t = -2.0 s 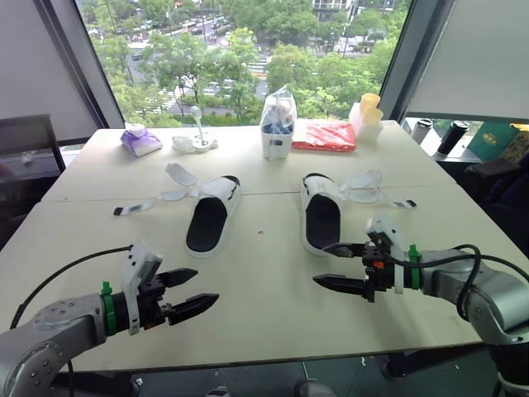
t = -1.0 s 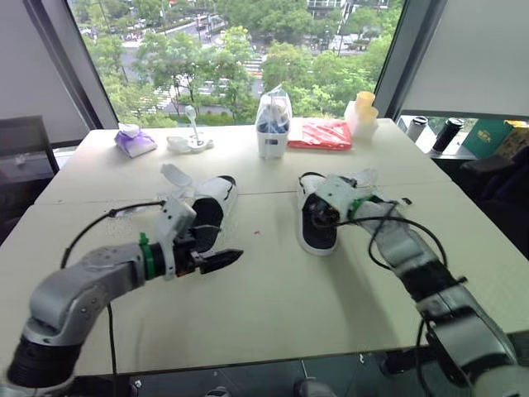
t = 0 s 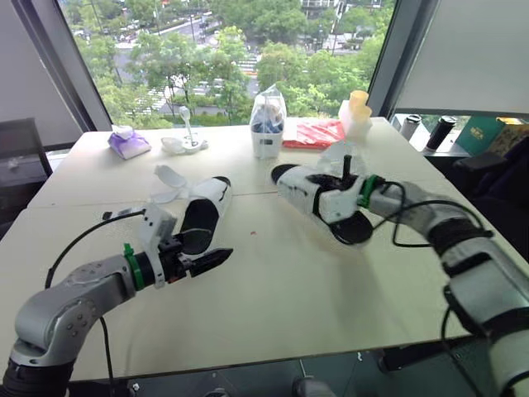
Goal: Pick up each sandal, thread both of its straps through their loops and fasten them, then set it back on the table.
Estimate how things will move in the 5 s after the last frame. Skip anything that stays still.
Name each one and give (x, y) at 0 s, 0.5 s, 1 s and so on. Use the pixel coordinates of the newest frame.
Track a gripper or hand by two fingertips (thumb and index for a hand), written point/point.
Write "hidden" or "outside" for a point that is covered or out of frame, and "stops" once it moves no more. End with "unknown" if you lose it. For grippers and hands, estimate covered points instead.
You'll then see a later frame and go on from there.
white sandal with black sole: (321, 200) (306, 243) (292, 269) (288, 272) (287, 273) (291, 273) (294, 273) (295, 273) (296, 267) (296, 261) (296, 263)
left gripper: (212, 232)/(234, 250) (215, 238)/(238, 255) (218, 241)/(240, 258) (221, 246)/(240, 261) (231, 261)/(236, 270) (239, 269)/(242, 278) (246, 277)/(248, 286) (249, 279)/(251, 288) (252, 278)/(254, 286) stops
right gripper: (305, 177)/(308, 186) (288, 230)/(292, 235) (273, 262)/(280, 267) (283, 246)/(295, 264) (321, 211)/(330, 238) (304, 205)/(313, 227) (287, 199)/(296, 215) (293, 195)/(289, 210) (294, 192)/(287, 201) (287, 212)/(282, 216) (286, 238)/(292, 253)

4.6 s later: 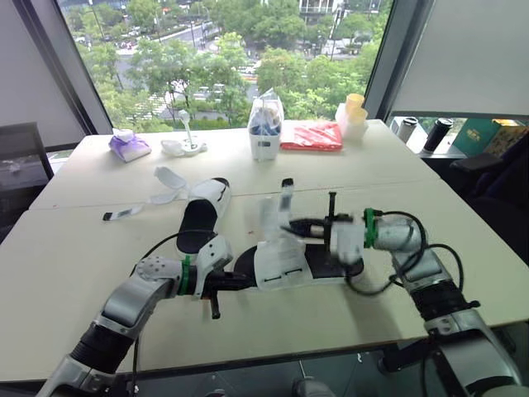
white sandal with black sole: (296, 261) (296, 263) (297, 263) (301, 264) (304, 265) stops
left gripper: (253, 278)/(255, 285) (253, 278)/(255, 285) (260, 267)/(262, 274) (266, 264)/(268, 271) (270, 262)/(272, 268) stops
right gripper: (287, 222)/(280, 227) (285, 242)/(295, 259) (332, 207)/(326, 240) (324, 249)/(318, 281) (316, 280)/(311, 307) (305, 268)/(302, 277) (296, 246)/(294, 249) (293, 246)/(291, 248) (294, 253)/(292, 255) (301, 249)/(297, 260) (307, 255)/(300, 273)

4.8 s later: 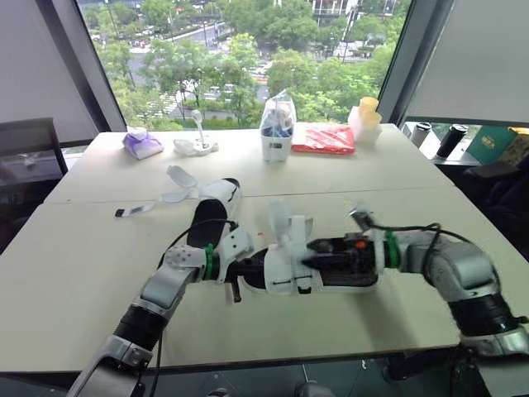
right gripper: (306, 245)/(300, 262) (308, 270)/(301, 288) (310, 291)/(302, 310) (310, 293)/(304, 308) (305, 305)/(304, 309) (313, 333)/(314, 339) (296, 275)/(296, 279) (296, 235)/(294, 239) (306, 206)/(299, 211) (298, 218)/(292, 226) (300, 219)/(295, 225)
bystander's hand: outside outside (527, 178)/(524, 184) outside outside outside outside outside outside (502, 169)/(487, 161) outside

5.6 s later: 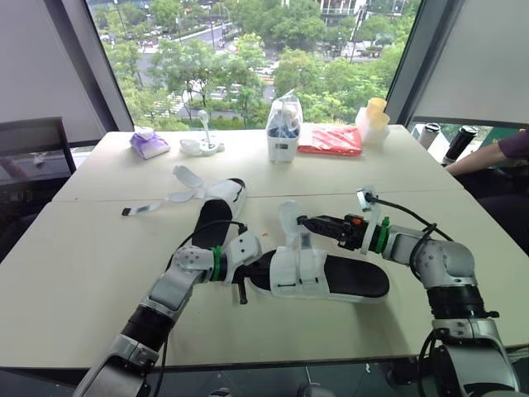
right gripper: (303, 219)/(300, 222) (304, 218)/(301, 220) (307, 217)/(305, 219) (310, 226)/(308, 228) (326, 212)/(314, 217) (315, 208)/(299, 217) (295, 208)/(283, 217) (288, 196)/(278, 203) (280, 185)/(274, 189) (274, 205)/(270, 208) (264, 213)/(261, 215)

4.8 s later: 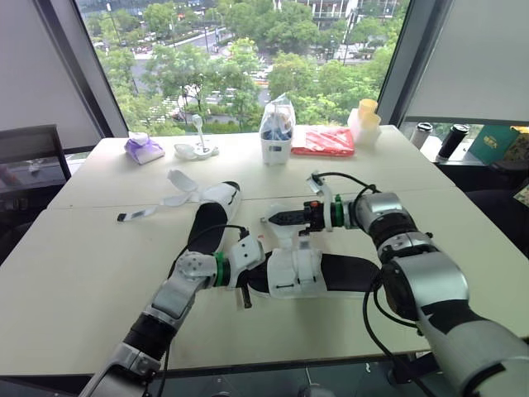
right gripper: (270, 217)/(268, 220) (253, 200)/(251, 202) (253, 188)/(251, 190) (275, 188)/(272, 200) (302, 189)/(296, 214) (329, 191)/(321, 227) (307, 244)/(297, 273) (285, 298)/(273, 319) (281, 302)/(279, 305) (285, 280)/(283, 283) (288, 259)/(287, 261)

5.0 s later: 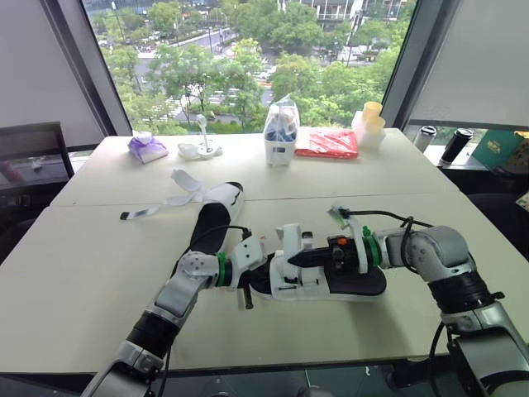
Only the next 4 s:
right gripper: (288, 259)/(287, 261) (285, 265)/(283, 267) (283, 267)/(281, 269) (283, 271)/(281, 273) (281, 275)/(278, 277) (276, 280)/(274, 282) (267, 264)/(264, 266) (272, 263)/(270, 265) (277, 266)/(275, 268)

